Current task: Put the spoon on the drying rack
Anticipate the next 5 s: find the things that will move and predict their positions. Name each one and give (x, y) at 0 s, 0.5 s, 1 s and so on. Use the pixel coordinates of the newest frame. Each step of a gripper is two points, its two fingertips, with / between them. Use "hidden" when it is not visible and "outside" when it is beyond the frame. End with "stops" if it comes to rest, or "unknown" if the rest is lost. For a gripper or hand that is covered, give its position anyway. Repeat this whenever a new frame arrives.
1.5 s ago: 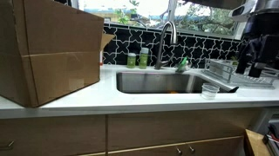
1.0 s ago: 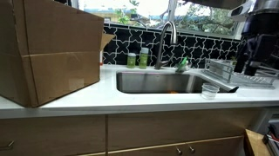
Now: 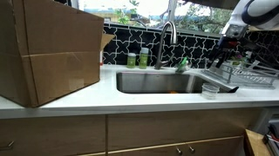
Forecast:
gripper: (217, 68)/(209, 68) (221, 76)/(212, 78) (225, 86)/(218, 91) (229, 92)/(223, 98) (229, 93)/(223, 99) (228, 98)/(225, 101) (228, 100)/(228, 101) (228, 96)/(228, 96) (229, 97)/(227, 98) (228, 95)/(224, 98) (228, 96)/(224, 99)

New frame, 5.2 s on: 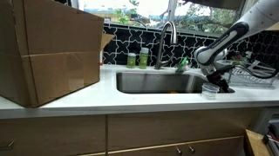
gripper: (229, 95)/(223, 100) (228, 99)/(225, 101) (225, 99)/(225, 99) (224, 95)/(224, 95) (224, 94)/(220, 96) (222, 95)/(216, 98) (216, 97)/(207, 101) (216, 97)/(206, 101) (210, 98)/(201, 102) (204, 102)/(196, 107) (201, 106)/(195, 109)

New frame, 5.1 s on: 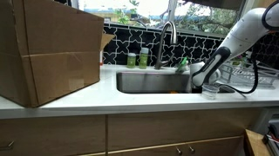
metal serving spoon with black handle: hidden hidden hidden (197, 94) (202, 88) (208, 80) (208, 74) (208, 74) (212, 60) (216, 46) (218, 41)
gripper: (200, 106)/(195, 109) (198, 107)/(196, 108) (194, 106)/(193, 107) (195, 98)/(193, 99) (201, 93)/(199, 93) (207, 84)/(205, 84) (208, 77)/(206, 78) (208, 77)/(206, 78) (212, 64)/(210, 64) (217, 49)/(215, 50) (220, 44)/(217, 45)

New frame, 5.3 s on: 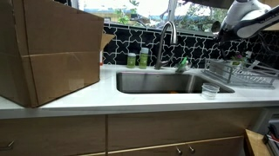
metal serving spoon with black handle: (219, 41) (220, 41) (219, 44) (218, 48) (218, 52) (217, 52) (217, 53) stops
gripper: (220, 45)/(217, 45) (220, 45)/(218, 46) (219, 48)/(216, 49) (218, 51)/(216, 52) (218, 55)/(216, 55) (218, 55)/(216, 56) (222, 58)/(215, 59) (227, 57)/(215, 60) (227, 58)/(215, 60) (225, 58)/(213, 60) (223, 58)/(211, 59)

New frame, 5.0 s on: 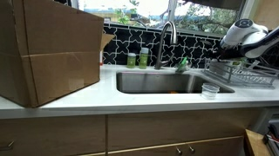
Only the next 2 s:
gripper: (223, 58)/(211, 59) (224, 55)/(212, 57) (233, 47)/(221, 49) (241, 37)/(229, 38) (236, 29)/(226, 28)

